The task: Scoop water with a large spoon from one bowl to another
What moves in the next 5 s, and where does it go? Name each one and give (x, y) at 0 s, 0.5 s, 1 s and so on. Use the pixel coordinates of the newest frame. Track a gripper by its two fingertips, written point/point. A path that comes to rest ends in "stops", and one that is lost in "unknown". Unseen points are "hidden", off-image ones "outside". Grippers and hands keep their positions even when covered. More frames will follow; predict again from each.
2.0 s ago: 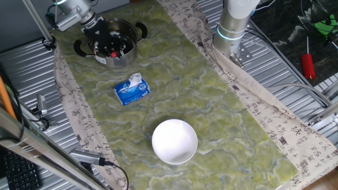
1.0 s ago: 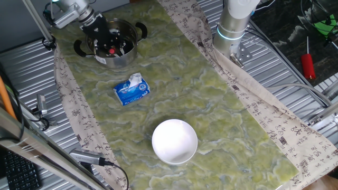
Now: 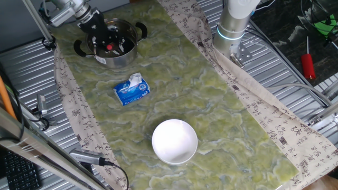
black ladle with red-tipped handle: (121, 46) (120, 45) (120, 44) (120, 43) (120, 42) (119, 41) (119, 39) (119, 38) (120, 37) (121, 36) (121, 34)
gripper: (123, 51)/(120, 53) (122, 50)/(120, 52) (122, 49)/(119, 51) (120, 46)/(118, 48) (120, 46)/(118, 48) (121, 44)/(118, 46) (121, 42)/(119, 44) (121, 41)/(119, 44) (122, 41)/(120, 43) (122, 38)/(120, 41) (123, 37)/(121, 39)

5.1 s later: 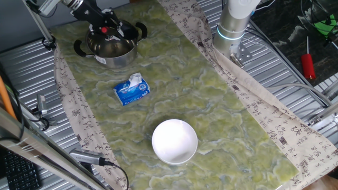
black ladle with red-tipped handle: (121, 34) (122, 33) (123, 32) (125, 33) (127, 33) (129, 35) (131, 38) (133, 42) (136, 45) stops
gripper: (123, 37)/(121, 39) (124, 36)/(122, 38) (125, 35)/(123, 38) (126, 35)/(124, 38) (128, 38)/(126, 40) (131, 40)/(128, 42) (132, 43)/(130, 45) (134, 47)/(131, 49) (137, 50)/(134, 52) stops

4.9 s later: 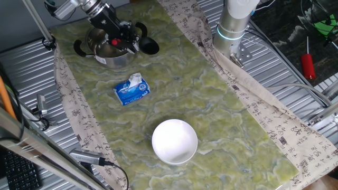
black ladle with red-tipped handle: (137, 45) (138, 46) (137, 46) (137, 46) (137, 47) (138, 48) (140, 51) (144, 55) (149, 62) (156, 66) (160, 68)
gripper: (138, 50)/(135, 52) (138, 50)/(136, 52) (137, 50)/(135, 52) (139, 50)/(136, 52) (138, 50)/(136, 52) (138, 50)/(136, 52) (140, 54)/(138, 56) (145, 59)/(142, 61) (150, 65)/(147, 67) (156, 70)/(153, 72) (161, 73)/(158, 75)

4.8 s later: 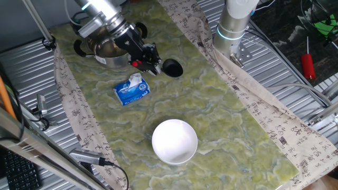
black ladle with red-tipped handle: (160, 68) (160, 68) (160, 68) (160, 68) (160, 68) (159, 69) (156, 71) (154, 75) (152, 83) (150, 92) (150, 99)
gripper: (160, 72)/(157, 74) (161, 73)/(158, 75) (161, 73)/(158, 75) (161, 73)/(158, 74) (161, 73)/(158, 74) (161, 73)/(158, 74) (161, 73)/(158, 75) (154, 80)/(151, 82) (150, 90)/(148, 91) (150, 97)/(148, 99) (149, 108)/(146, 109)

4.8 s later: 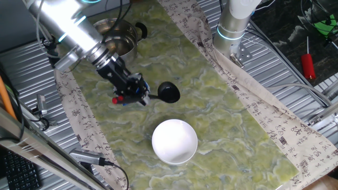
black ladle with red-tipped handle: (149, 96) (150, 104) (150, 112) (150, 118) (149, 121) (148, 123) (148, 124) stops
gripper: (149, 104)/(146, 105) (150, 113)/(147, 114) (150, 120)/(147, 121) (150, 126)/(147, 127) (149, 130)/(146, 131) (148, 132)/(145, 133) (148, 134)/(145, 134) stops

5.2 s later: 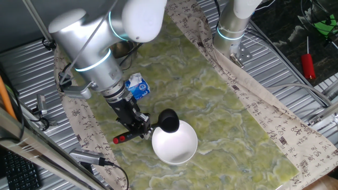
black ladle with red-tipped handle: (149, 127) (149, 127) (150, 128) (152, 129) (153, 130) stops

